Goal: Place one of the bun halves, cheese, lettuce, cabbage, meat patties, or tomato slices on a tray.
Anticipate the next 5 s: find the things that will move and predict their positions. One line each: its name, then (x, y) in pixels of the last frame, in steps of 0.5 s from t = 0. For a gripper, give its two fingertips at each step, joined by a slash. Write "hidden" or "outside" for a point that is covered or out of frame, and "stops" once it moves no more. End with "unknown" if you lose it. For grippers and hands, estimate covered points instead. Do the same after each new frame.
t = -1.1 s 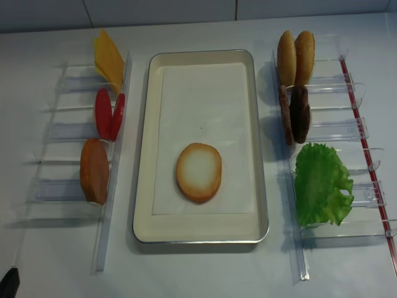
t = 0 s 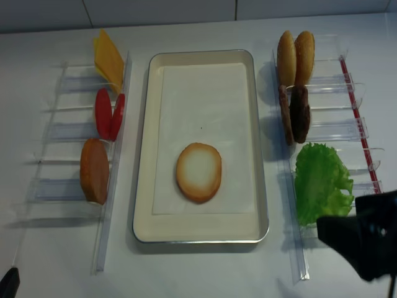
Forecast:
round green lettuce leaf: (314, 184) (313, 184) (313, 184) (313, 184) (311, 166) (309, 147) (229, 157) (178, 170) (189, 174) (196, 172) (199, 169)
right gripper: (319, 235)/(318, 221) (316, 214)/(316, 202) (313, 194)/(314, 183) (310, 173)/(312, 163) (308, 152)/(310, 142) (307, 131)/(308, 121) (226, 138)/(226, 129) (167, 147)/(164, 139) (178, 152)/(174, 146) (185, 154)/(182, 148) (201, 161)/(191, 151)

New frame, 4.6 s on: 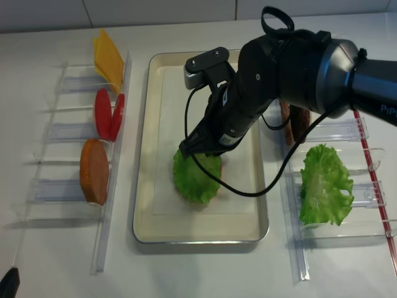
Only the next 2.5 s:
right gripper: (187, 154)/(183, 148) (206, 164)/(195, 152) (269, 89)/(256, 79) (337, 111)/(332, 102) (373, 214)/(372, 204) outside

